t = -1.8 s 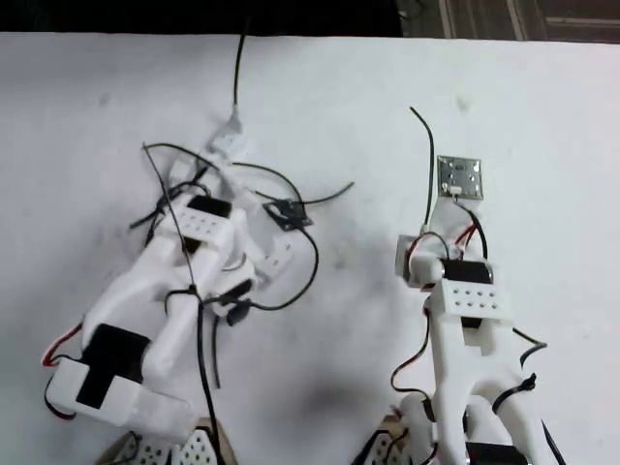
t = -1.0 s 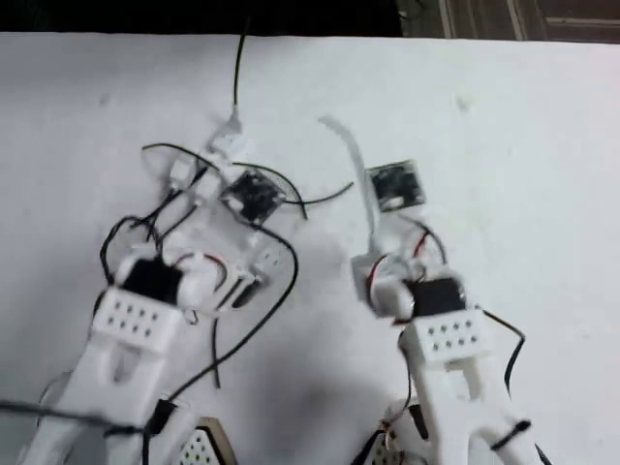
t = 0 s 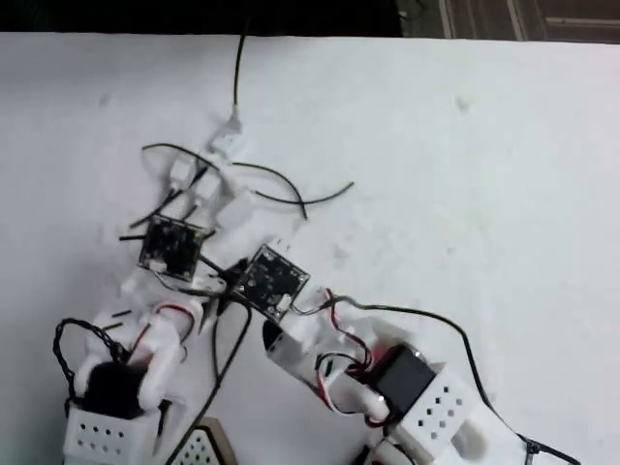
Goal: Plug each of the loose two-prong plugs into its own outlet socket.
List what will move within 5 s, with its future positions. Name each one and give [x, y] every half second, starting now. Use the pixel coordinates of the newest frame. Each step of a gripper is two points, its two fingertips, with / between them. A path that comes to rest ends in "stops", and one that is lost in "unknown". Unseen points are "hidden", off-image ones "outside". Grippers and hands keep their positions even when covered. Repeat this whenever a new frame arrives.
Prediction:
white plug with black cord: hidden hidden hidden hidden hidden hidden hidden hidden hidden [297, 247] [294, 280]
white outlet socket with black cord: [274, 260] [274, 260] [274, 261] [274, 263] [273, 264] [273, 264] [272, 265] [275, 271] [280, 278] [276, 286] [271, 300]
left gripper: [246, 259]/[174, 264] [256, 294]/[193, 279] [233, 282]/[172, 275] [217, 264]/[153, 268] stops
right gripper: [264, 322]/[282, 306] [245, 316]/[264, 301] [252, 274]/[271, 261] [263, 243]/[282, 231] [266, 241]/[285, 229] [267, 243]/[286, 231] [265, 245]/[285, 233] [270, 249]/[289, 237] [277, 252]/[297, 241] [281, 256]/[304, 246] [279, 275]/[302, 265]

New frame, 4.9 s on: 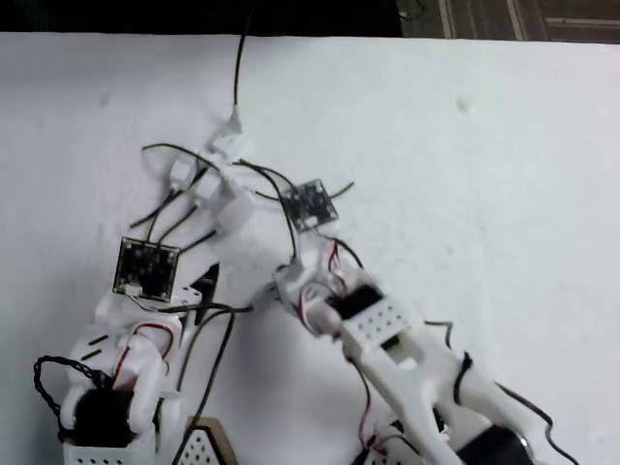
white plug with black cord: [294, 277] [296, 292] [296, 297] [296, 295] [295, 290] [295, 286] [306, 305] [305, 307] [304, 308] stops
white outlet socket with black cord: [270, 297] [274, 310] [277, 316] [279, 319] [279, 319] [279, 319] [284, 321] stops
left gripper: [219, 263]/[156, 266] [219, 263]/[156, 266] [221, 267]/[158, 268] [217, 277]/[153, 270] [209, 284]/[144, 272] [204, 285]/[140, 272] [204, 285]/[140, 272] [204, 285]/[140, 272] [204, 284]/[140, 272] [204, 282]/[140, 272] [235, 307]/[175, 286]
right gripper: [278, 272]/[301, 263] [283, 285]/[306, 275] [285, 290]/[308, 280] [285, 291]/[308, 280] [283, 287]/[306, 277] [281, 284]/[305, 274] [294, 299]/[315, 288] [293, 293]/[314, 282] [291, 292]/[313, 281] [289, 292]/[312, 281] [316, 286]/[339, 278]

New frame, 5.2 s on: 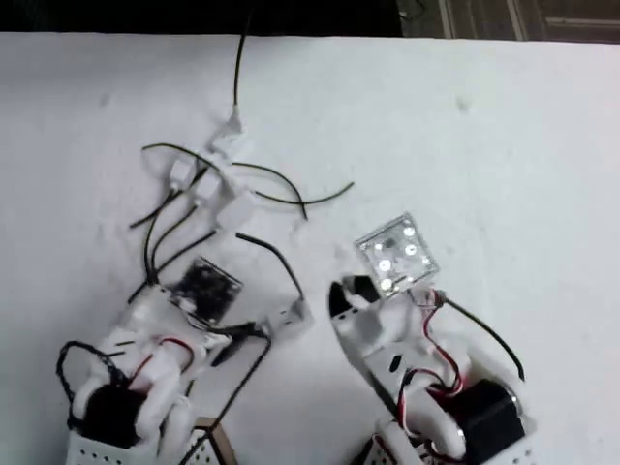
white plug with black cord: [300, 312] [300, 312] [299, 311] [297, 301] [295, 294] hidden hidden [278, 246] hidden [276, 245] [276, 245]
white outlet socket with black cord: [287, 322] [287, 322] [286, 321] [284, 316] [282, 312] hidden hidden [269, 253] hidden [269, 253] [269, 253]
left gripper: [255, 325]/[199, 294] [270, 338]/[223, 310] [277, 345]/[245, 310] [280, 339]/[254, 308] [277, 311]/[253, 288] [274, 267]/[248, 249] [283, 235]/[249, 219] [283, 240]/[250, 222] [253, 271]/[230, 254] [214, 268]/[196, 256] [200, 273]/[184, 268]
right gripper: [334, 282]/[356, 276] [358, 279]/[383, 276] [382, 272]/[403, 271] [397, 269]/[418, 270] [405, 267]/[426, 269] [405, 267]/[426, 269] [405, 267]/[426, 269] [405, 269]/[426, 270] [398, 276]/[416, 277] [384, 290]/[400, 290] [378, 303]/[394, 303]

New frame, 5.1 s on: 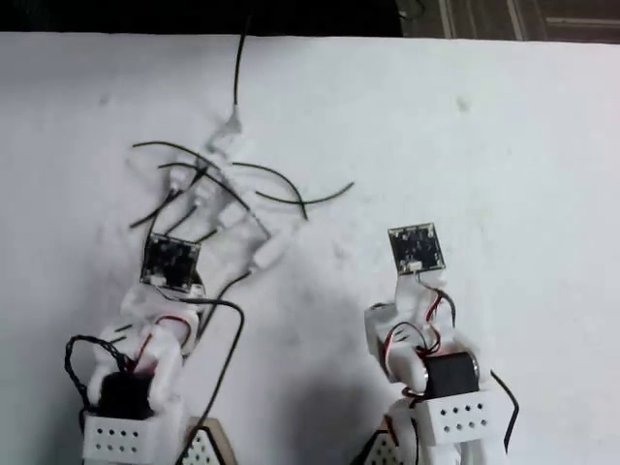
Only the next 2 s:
right gripper: [377, 306]/[392, 305] [377, 306]/[391, 306] [376, 319]/[389, 319] stops

